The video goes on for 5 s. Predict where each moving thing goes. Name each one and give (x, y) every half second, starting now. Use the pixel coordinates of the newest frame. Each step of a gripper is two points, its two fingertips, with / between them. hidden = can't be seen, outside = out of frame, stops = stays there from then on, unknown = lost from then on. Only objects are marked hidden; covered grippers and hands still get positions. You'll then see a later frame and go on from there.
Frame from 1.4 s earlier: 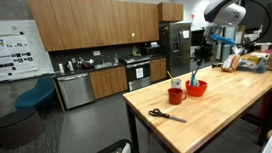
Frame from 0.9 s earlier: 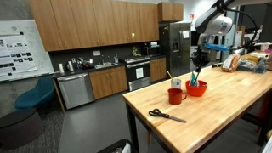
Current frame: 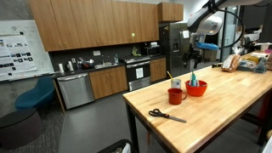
yellow pencil: (173, 79) (173, 79) (173, 79) (173, 79) (173, 79) (173, 79) (173, 80) (174, 79) (175, 76) (174, 72) (176, 67)
gripper: (194, 69)/(186, 69) (185, 70)/(178, 71) (183, 72)/(177, 74) (177, 71)/(172, 74) (175, 71)/(170, 75) (173, 72)/(168, 76) (171, 74)/(168, 77) (171, 76)/(170, 77) (171, 73)/(171, 74) (171, 67)/(170, 67) (172, 59)/(171, 59)

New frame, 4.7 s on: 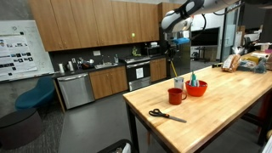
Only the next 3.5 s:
yellow pencil: (174, 69) (178, 65) (183, 65) (188, 69) (190, 73) (192, 77) (192, 80) (193, 81)
gripper: (171, 64)/(170, 64) (174, 57)/(174, 57) (182, 59)/(181, 59) (187, 63)/(186, 63) (189, 68)/(188, 68) (191, 73)/(190, 73) (193, 72)/(187, 71) (193, 67)/(184, 67)

